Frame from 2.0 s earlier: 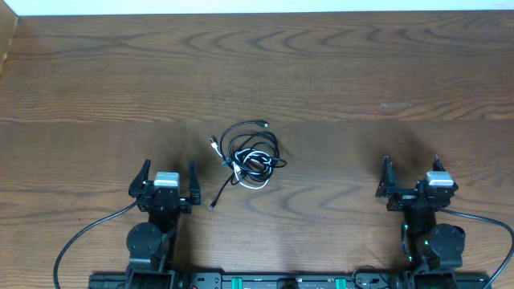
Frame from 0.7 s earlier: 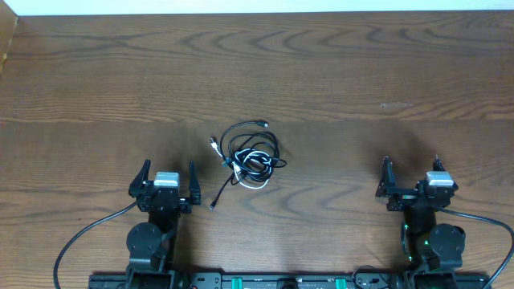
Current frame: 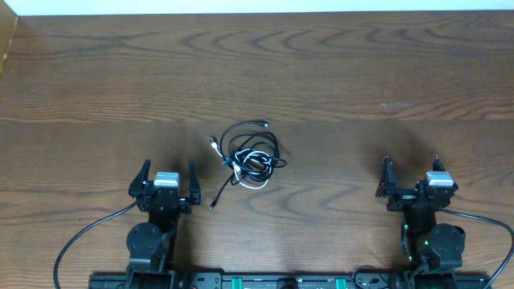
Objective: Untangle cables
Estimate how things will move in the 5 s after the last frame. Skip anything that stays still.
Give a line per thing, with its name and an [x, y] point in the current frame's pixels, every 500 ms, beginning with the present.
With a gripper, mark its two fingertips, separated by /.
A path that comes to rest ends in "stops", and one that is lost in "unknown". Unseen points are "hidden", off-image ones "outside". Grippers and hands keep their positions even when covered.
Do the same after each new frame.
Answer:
robot's left gripper: [151, 162]/[191, 165] [151, 162]/[191, 165] [151, 162]/[191, 165] [152, 162]/[192, 165] [156, 166]/[194, 169] [159, 163]/[196, 164] [160, 165]/[196, 165] stops

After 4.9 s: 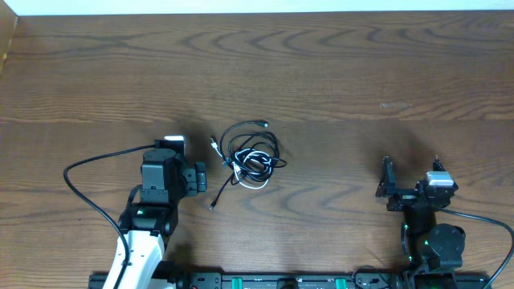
robot's left gripper: [163, 165]/[198, 165] [166, 164]/[201, 165] [166, 164]/[202, 165] [170, 161]/[206, 163] [178, 144]/[215, 149] [192, 130]/[226, 134] stops

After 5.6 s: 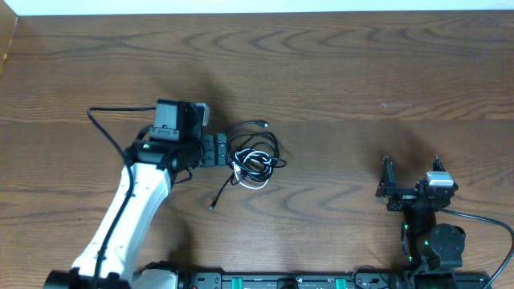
black cable: [251, 156] [251, 156] [251, 156] [251, 156] [251, 157] [251, 159] [256, 162] [261, 165] [275, 162] [296, 155] [312, 149]
white cable: [248, 166] [248, 166] [248, 166] [248, 166] [248, 168] [248, 171] [250, 172] [251, 174] [268, 164] [295, 147] [315, 143]
robot's left gripper: [195, 149]/[229, 148] [204, 158]/[237, 156] [211, 161]/[244, 158] [215, 163]/[245, 161] [208, 167]/[238, 164] [215, 172]/[241, 170] [229, 180]/[249, 179] [238, 178]/[240, 178] [249, 145]/[251, 145] [272, 123]/[274, 124] [305, 133]/[306, 135]
robot's right gripper: [387, 160]/[432, 161] [387, 160]/[432, 161] [387, 160]/[432, 161] [387, 160]/[432, 161] [387, 160]/[432, 161] [387, 160]/[432, 161] [387, 160]/[432, 161] [387, 160]/[432, 161] [387, 160]/[432, 161] [387, 160]/[432, 161] [370, 162]/[411, 151]

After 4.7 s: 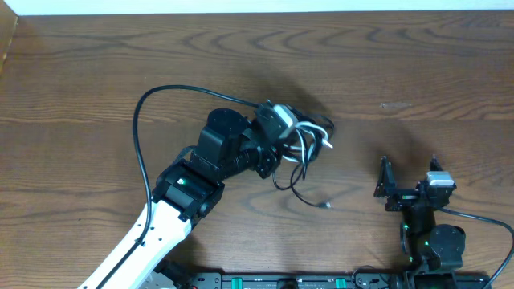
black cable: [304, 152] [314, 139] [318, 116] [311, 105] [305, 93] [297, 82] [286, 73] [279, 73] [299, 98] [304, 104] [305, 106]
white cable: [306, 140] [316, 134] [318, 110] [310, 97] [301, 84] [292, 72] [280, 62] [275, 63] [298, 89] [304, 96] [306, 99]
robot's left gripper: [291, 131]/[292, 133] [308, 129]/[309, 130] [299, 98]/[301, 99] [287, 90]/[289, 91] [279, 80]/[281, 80] [278, 78]/[279, 78] [264, 72]/[265, 71] [260, 71]/[260, 70] [284, 96]/[285, 95] [292, 102]/[292, 101] [292, 100]/[293, 99]
robot's right gripper: [384, 160]/[429, 160] [366, 165]/[404, 149] [348, 144]/[378, 111] [336, 139]/[358, 116] [331, 134]/[353, 122] [323, 133]/[340, 120] [314, 141]/[332, 116] [302, 123]/[318, 110] [296, 121]/[311, 107] [304, 113]/[306, 111] [312, 117]/[312, 117]

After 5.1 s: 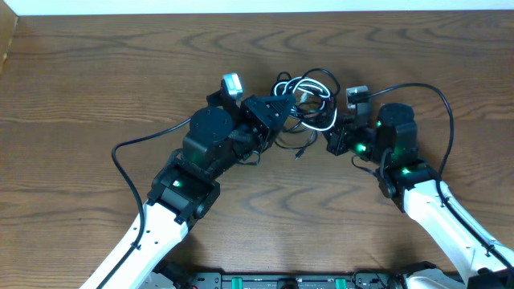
black cable: [305, 106] [306, 102] [306, 98] [302, 113] [297, 127] [294, 141] [294, 152] [292, 154] [286, 148] [285, 141] [291, 144]
white cable: [307, 100] [303, 97] [299, 94] [297, 113] [296, 132] [295, 149] [297, 158] [295, 157] [283, 147] [275, 138] [278, 138]
robot's left gripper: [293, 99]/[293, 98] [295, 96]/[295, 95] [286, 93]/[287, 93] [281, 113]/[282, 113] [284, 133]/[285, 134] [286, 147]/[287, 149] [291, 148]/[292, 150] [292, 145]/[293, 146] [268, 131]/[270, 132] [246, 125]/[248, 126] [242, 124]/[244, 125]
robot's right gripper: [318, 120]/[318, 120] [354, 135]/[354, 135] [376, 144]/[384, 150] [342, 114]/[363, 122] [317, 123]/[338, 117] [308, 133]/[324, 116] [296, 144]/[307, 116] [297, 138]/[297, 137] [306, 129]/[306, 129] [341, 121]/[341, 121] [353, 128]/[353, 128]

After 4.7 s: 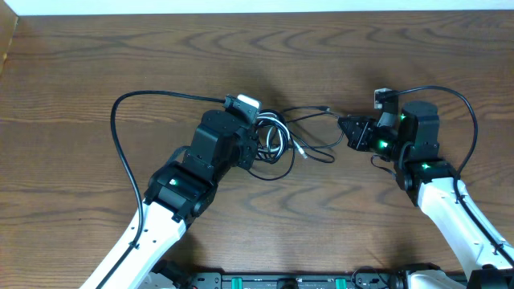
black cable: [286, 139] [294, 147] [280, 151] [290, 153] [304, 156] [313, 161] [321, 166] [319, 169] [306, 163] [299, 160] [293, 159]
white cable: [275, 136] [279, 139] [244, 126] [270, 122] [297, 129] [307, 138] [318, 146] [307, 150] [291, 139] [288, 133] [289, 129]
robot's left gripper: [247, 124]/[249, 125] [228, 126]/[230, 126] [195, 125]/[196, 126] [269, 111]/[271, 112] [312, 123]/[313, 125] [320, 134]/[320, 135] [319, 134]/[319, 136] [305, 134]/[306, 136] [275, 120]/[276, 121] [278, 105]/[279, 106] [279, 92]/[280, 93]
robot's right gripper: [341, 120]/[341, 120] [369, 135]/[369, 135] [386, 142]/[386, 142] [351, 126]/[366, 126] [317, 144]/[333, 126] [324, 131]/[324, 130] [366, 139]/[366, 139] [391, 160]/[391, 160] [385, 138]/[397, 149] [351, 138]/[370, 135] [320, 133]/[341, 116]

